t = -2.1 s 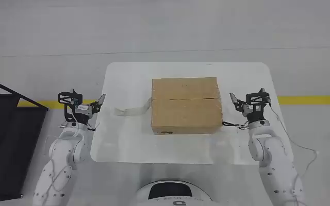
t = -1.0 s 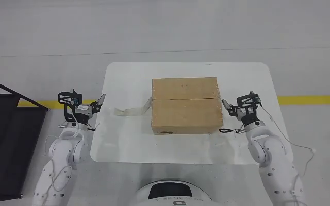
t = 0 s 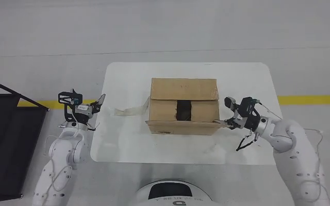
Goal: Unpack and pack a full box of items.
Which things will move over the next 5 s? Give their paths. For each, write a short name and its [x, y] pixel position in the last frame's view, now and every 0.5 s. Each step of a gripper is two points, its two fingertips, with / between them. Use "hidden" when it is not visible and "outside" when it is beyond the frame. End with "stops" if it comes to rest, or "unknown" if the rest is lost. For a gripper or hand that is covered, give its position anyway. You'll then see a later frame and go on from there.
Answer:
robot's right gripper: [213, 123]/[225, 99] [216, 129]/[228, 103] [213, 125]/[228, 100] [215, 127]/[227, 100] [218, 115]/[236, 90] [211, 104]/[232, 85] [208, 91]/[230, 76] [205, 68]/[228, 61] [202, 67]/[222, 61] [213, 81]/[229, 67] [199, 101]/[202, 79]

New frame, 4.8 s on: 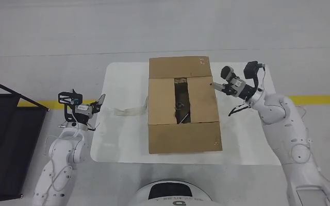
brown cardboard box: [184, 106] [184, 106] [178, 108] [171, 112] [171, 112] [171, 112] [171, 112] [173, 111] [176, 110] [179, 109] [183, 107]
robot's left gripper: [72, 91]/[106, 96] [72, 91]/[106, 96] [72, 91]/[106, 96] [72, 91]/[106, 96] [72, 91]/[106, 96] [76, 94]/[109, 101] [104, 94]/[128, 108] [110, 82]/[132, 97] [100, 90]/[129, 101] [115, 89]/[142, 104] [129, 77]/[154, 92]
robot's right gripper: [210, 86]/[223, 69] [188, 100]/[189, 92] [172, 105]/[176, 101] [165, 95]/[162, 100] [165, 93]/[163, 92] [172, 92]/[169, 89] stops

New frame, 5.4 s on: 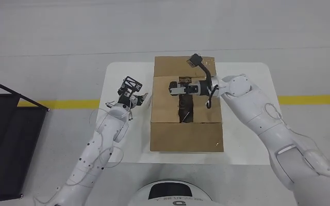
brown cardboard box: [186, 105] [186, 105] [189, 105] [193, 105] [191, 105] [189, 105] stops
robot's left gripper: [123, 80]/[148, 95] [126, 87]/[151, 101] [136, 88]/[158, 102] [140, 89]/[162, 104] [114, 80]/[139, 90] [66, 86]/[92, 87] [71, 85]/[96, 87] [72, 82]/[101, 85] [64, 84]/[95, 86] [124, 68]/[152, 89] [147, 70]/[171, 96]
robot's right gripper: [172, 92]/[169, 89] [179, 88]/[183, 89] [183, 88]/[188, 93] [176, 88]/[176, 95] [158, 89]/[160, 94] [141, 83]/[154, 92] [143, 80]/[157, 90] [178, 67]/[175, 71] [192, 71]/[186, 72] [228, 74]/[220, 78] [245, 76]/[233, 80]

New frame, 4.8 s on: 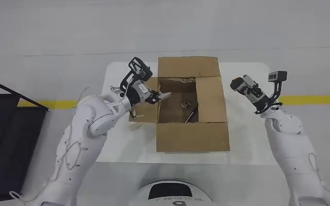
robot's left gripper: [148, 69]/[171, 95] [165, 79]/[179, 108] [184, 80]/[194, 108] [197, 68]/[209, 98] [213, 61]/[221, 95] [230, 66]/[234, 100] [232, 65]/[233, 98] [190, 23]/[208, 52] [181, 68]/[189, 101] [184, 81]/[187, 112] [186, 78]/[191, 107]
robot's right gripper: [245, 76]/[233, 80] [243, 73]/[234, 85] [236, 74]/[230, 89] [234, 73]/[225, 90] [288, 88]/[256, 96] outside/[299, 109] outside/[292, 95] [288, 65]/[257, 73] [254, 44]/[242, 69] [235, 66]/[232, 90] [226, 73]/[225, 97]

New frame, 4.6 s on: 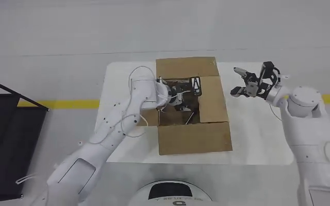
robot's left gripper: [186, 81]/[189, 112] [186, 77]/[192, 107] [199, 59]/[208, 92] [218, 61]/[223, 95] [222, 63]/[227, 95] [224, 66]/[230, 97] [221, 68]/[226, 98] [223, 55]/[233, 86] [173, 48]/[199, 79] [121, 66]/[159, 89] [96, 83]/[135, 97]
robot's right gripper: [235, 67]/[232, 90] [224, 74]/[223, 97] [224, 76]/[219, 99] [241, 74]/[226, 100] [290, 73]/[258, 94] [280, 77]/[253, 98] [273, 78]/[250, 100] [257, 83]/[243, 104] [221, 89]/[225, 109] [230, 77]/[231, 100] [231, 71]/[232, 95]

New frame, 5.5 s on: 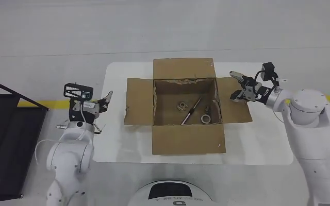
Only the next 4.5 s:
robot's left gripper: [73, 86]/[114, 93] [64, 89]/[100, 93] stops
robot's right gripper: [231, 71]/[232, 95] [231, 71]/[232, 95] [219, 74]/[225, 95] [199, 78]/[217, 96] [176, 80]/[200, 92] [179, 77]/[194, 82] [171, 86]/[198, 92] [180, 103]/[194, 103] [178, 106]/[191, 105] [172, 104]/[185, 103]

